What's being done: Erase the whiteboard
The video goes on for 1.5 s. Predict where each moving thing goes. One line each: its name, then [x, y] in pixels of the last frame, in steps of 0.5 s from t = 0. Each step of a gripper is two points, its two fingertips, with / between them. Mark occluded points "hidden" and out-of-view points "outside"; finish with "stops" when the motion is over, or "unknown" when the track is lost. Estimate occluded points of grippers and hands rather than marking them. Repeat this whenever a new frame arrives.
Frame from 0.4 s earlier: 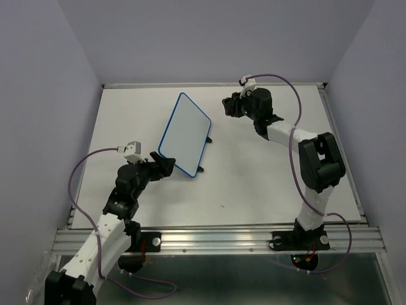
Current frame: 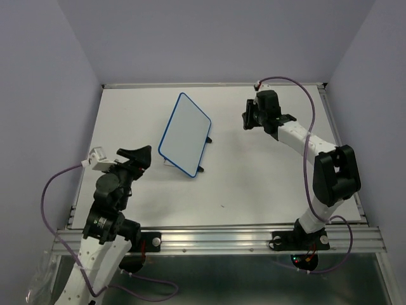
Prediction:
black eraser: [246, 120] [261, 155] [259, 156] [258, 158]
robot's left gripper: [136, 157]/[148, 145] [116, 157]/[128, 137] [108, 158]/[121, 137] [107, 158]/[122, 137]
robot's right gripper: [244, 117]/[250, 117] [258, 153]/[266, 153] [260, 129]/[282, 134] [292, 113]/[315, 124]

